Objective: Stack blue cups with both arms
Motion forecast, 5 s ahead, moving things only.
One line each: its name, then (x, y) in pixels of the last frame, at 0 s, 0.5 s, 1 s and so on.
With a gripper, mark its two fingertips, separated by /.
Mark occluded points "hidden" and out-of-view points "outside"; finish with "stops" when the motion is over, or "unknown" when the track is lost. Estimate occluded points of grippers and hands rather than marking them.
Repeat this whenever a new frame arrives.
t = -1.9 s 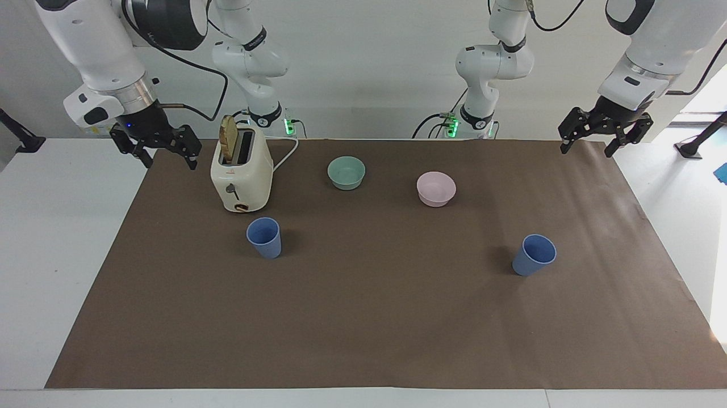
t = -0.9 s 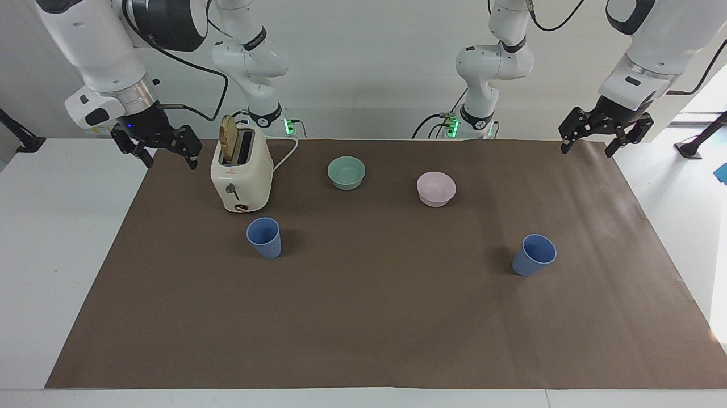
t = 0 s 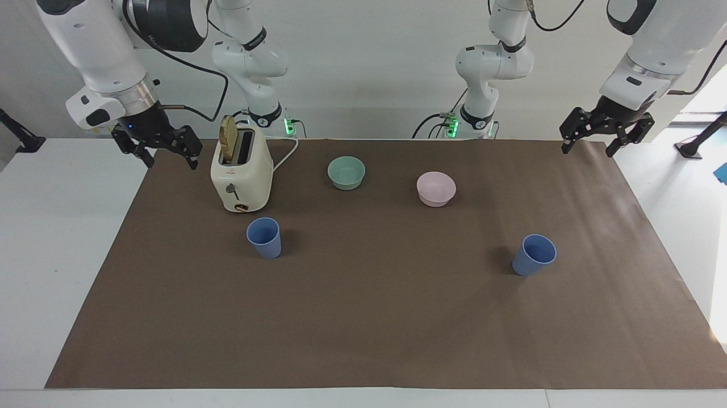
robot's left gripper: (568, 151)/(609, 153) (568, 151)/(609, 153) (568, 151)/(609, 153) (568, 151)/(609, 153) (568, 151)/(609, 153) (569, 153)/(610, 155) (565, 182)/(606, 184) (555, 219)/(593, 221) (544, 244)/(579, 246) (545, 249)/(565, 250) (548, 250)/(550, 250)

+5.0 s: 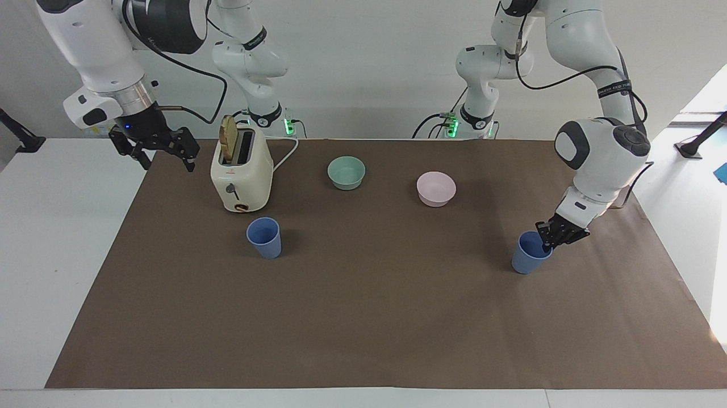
blue plastic cup: (530, 252) (524, 246) (453, 233) (398, 222) stops
robot's left gripper: (548, 250)/(550, 250) (540, 244)/(542, 244) (469, 232)/(471, 232) (411, 221)/(412, 221) (403, 220)/(415, 221) (426, 209)/(459, 212) (518, 176)/(556, 181) (566, 151)/(607, 155) stops
robot's right gripper: (149, 167)/(190, 169) (150, 167)/(191, 169) (150, 167)/(191, 169) (150, 167)/(191, 169) (150, 166)/(191, 168) (158, 173)/(198, 174) (199, 199)/(235, 198) (225, 225)/(259, 224) (228, 235)/(260, 234) (242, 237)/(250, 237) (248, 229)/(249, 229)

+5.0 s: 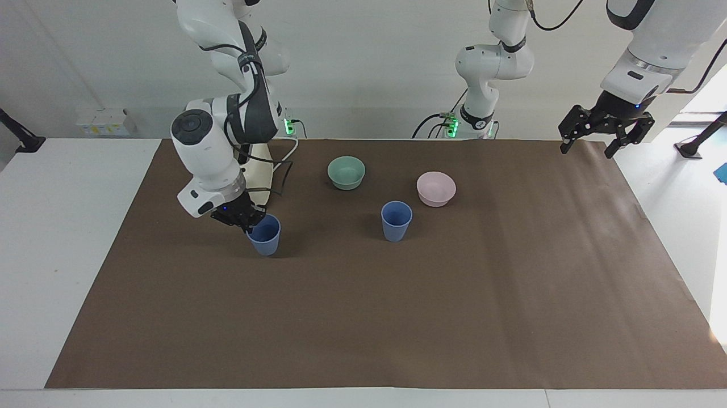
blue plastic cup: (264, 235) (314, 215) (361, 199) (393, 196) (395, 204) (396, 213) stops
robot's right gripper: (247, 230)/(249, 230) (289, 208)/(291, 208) (349, 187)/(351, 187) (378, 191)/(380, 191) (379, 198)/(381, 198) (380, 207)/(382, 207) (369, 211)/(394, 210) (320, 208)/(356, 211) (252, 186)/(289, 193) (180, 172)/(221, 175) (188, 177)/(228, 179)

